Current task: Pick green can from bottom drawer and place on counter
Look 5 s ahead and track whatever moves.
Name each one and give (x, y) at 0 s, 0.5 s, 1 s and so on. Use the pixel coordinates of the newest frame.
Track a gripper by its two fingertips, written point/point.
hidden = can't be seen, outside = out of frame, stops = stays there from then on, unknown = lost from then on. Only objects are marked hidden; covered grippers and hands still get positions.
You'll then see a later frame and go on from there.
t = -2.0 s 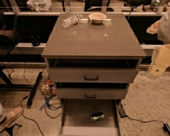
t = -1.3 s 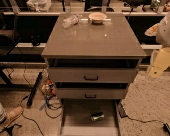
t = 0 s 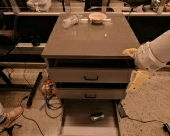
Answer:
robot gripper: (123, 53)/(129, 93) (119, 65)/(124, 102) (115, 78)/(120, 112) (110, 91)/(116, 122) (108, 97)/(114, 125) (107, 98)/(112, 126) (106, 102)/(110, 127) (103, 106)/(106, 129) (99, 108)/(102, 130) (98, 110)/(100, 131) (97, 110)/(100, 131)

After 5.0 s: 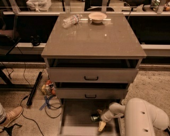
green can: (97, 117) (97, 118) (97, 121) (99, 122) (102, 121) (105, 120) (109, 118) (116, 112) (123, 107) (132, 97) (136, 91)
robot gripper: (97, 110)/(100, 131) (96, 111)/(97, 128) (96, 116)/(96, 126) (98, 116)/(99, 127) (101, 116)/(102, 126) (104, 114)/(105, 125) (107, 113)/(108, 124) (114, 107)/(116, 118) (121, 100)/(124, 113) (129, 90)/(132, 104) (133, 83)/(136, 99)

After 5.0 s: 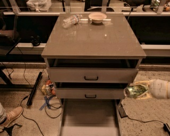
green can: (136, 91) (140, 71) (140, 44) (136, 39) (133, 34) (124, 34) (116, 33) (112, 35) (109, 36) stops
robot gripper: (133, 83)/(136, 99) (137, 63)/(139, 79) (137, 37)/(138, 53) (134, 32)/(134, 48) (131, 27)/(130, 42) (123, 26)/(122, 41) (115, 26)/(113, 39) (112, 28)/(109, 40) (109, 29)/(106, 41) (108, 29)/(105, 41) (108, 29)/(104, 40)

